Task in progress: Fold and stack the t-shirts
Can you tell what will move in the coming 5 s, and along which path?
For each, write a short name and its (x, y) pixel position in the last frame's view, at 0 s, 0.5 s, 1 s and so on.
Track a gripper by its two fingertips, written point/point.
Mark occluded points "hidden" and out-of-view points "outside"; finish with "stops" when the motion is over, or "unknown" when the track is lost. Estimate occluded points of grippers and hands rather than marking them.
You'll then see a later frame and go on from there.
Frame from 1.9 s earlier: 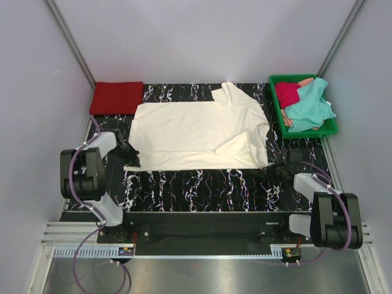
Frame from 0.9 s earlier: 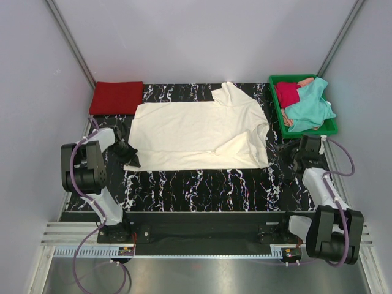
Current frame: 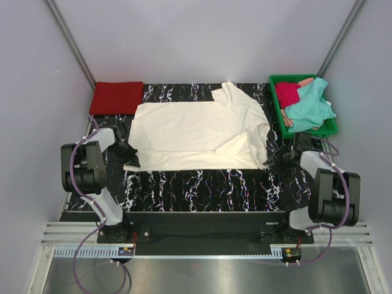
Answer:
robot's right gripper: (264, 164)/(269, 170) (254, 144)/(254, 144) (251, 135)/(255, 140) (272, 158)/(272, 158) (268, 156)/(270, 160) (267, 149)/(269, 154) (256, 147)/(258, 150) (237, 120)/(239, 123) (258, 149)/(261, 160) (257, 153)/(255, 167) (263, 153)/(262, 161)

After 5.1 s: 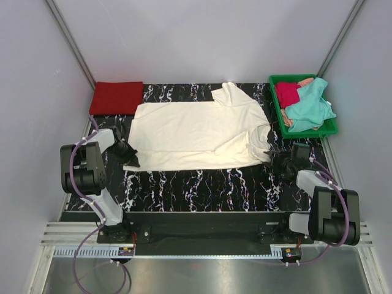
cream t-shirt: (202, 133) (202, 133) (202, 133) (202, 133) (202, 131) (206, 135) (208, 137) stops
robot's right gripper: (265, 152)/(264, 161) (269, 152)/(268, 163) (271, 155)/(270, 164) (273, 160)/(273, 160) (282, 148)/(282, 148) (276, 172)/(278, 173) (276, 163)/(276, 163) (277, 166)/(277, 166) (256, 152)/(269, 158) (252, 163)/(263, 166) (267, 160)/(267, 160)

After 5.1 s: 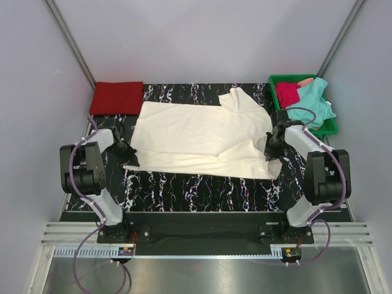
robot's right gripper: (268, 160)/(268, 160) (264, 159)/(276, 164) (265, 171)/(272, 175) (266, 173)/(274, 177) (279, 169)/(283, 170) (259, 169)/(259, 169) (268, 176)/(268, 176) (278, 172)/(280, 175) (291, 164)/(295, 168) (271, 173)/(277, 184) (274, 167)/(280, 176)

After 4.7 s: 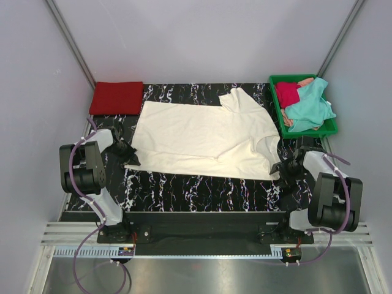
robot's left gripper: (139, 164)/(139, 164) (139, 164)/(139, 164) (139, 164)/(139, 164) (139, 164)/(139, 164) (139, 164)/(139, 164) (139, 164)/(139, 164) (139, 164)/(139, 164) (139, 164)/(139, 164) (139, 164)/(139, 164) (137, 160)/(150, 152) (207, 142)/(219, 147)
robot's right gripper: (271, 174)/(276, 184) (266, 136)/(277, 145) (249, 133)/(256, 138) (243, 136)/(248, 139) (247, 124)/(247, 124) (240, 120)/(240, 120) (244, 138)/(244, 138) (246, 178)/(247, 179) (243, 161)/(249, 165) (250, 171)/(259, 177) (250, 187)/(257, 193)

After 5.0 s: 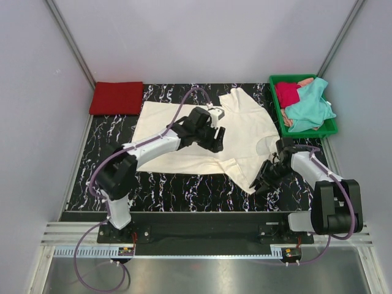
robot's left gripper: (211, 142)/(222, 148) (232, 154)/(241, 161) (234, 158)/(241, 163) (234, 158)/(239, 163) (232, 158)/(238, 164) (234, 160)/(234, 160) (228, 141)/(228, 141) (223, 136)/(223, 136) (223, 135)/(223, 135) (217, 136)/(217, 136) (217, 133)/(218, 133)
robot's right gripper: (250, 187)/(256, 192) (252, 188)/(257, 193) (252, 189)/(257, 194) (252, 189)/(256, 192) (252, 187)/(255, 190) (255, 184)/(255, 184) (256, 149)/(256, 149) (255, 129)/(255, 129) (251, 121)/(251, 121) stops

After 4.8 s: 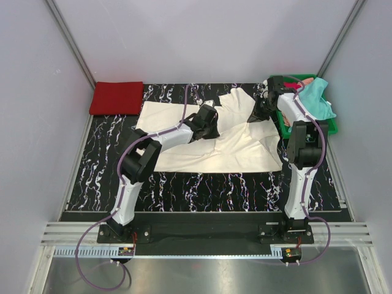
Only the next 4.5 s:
robot's left gripper: (217, 135)/(217, 135) (208, 132)/(216, 132) (175, 123)/(185, 123) (132, 153)/(135, 152) (125, 156)/(128, 154) (130, 164)/(132, 162) (131, 165)/(133, 164) (133, 168)/(134, 167) (133, 167)/(133, 167) (124, 160)/(131, 155)
robot's right gripper: (248, 122)/(248, 122) (247, 120)/(250, 121) (259, 135)/(267, 138) (278, 160)/(278, 160) (273, 159)/(281, 164) (275, 164)/(283, 168) (275, 164)/(281, 168) (279, 167)/(279, 167) (280, 177)/(280, 177) (279, 177)/(281, 178)

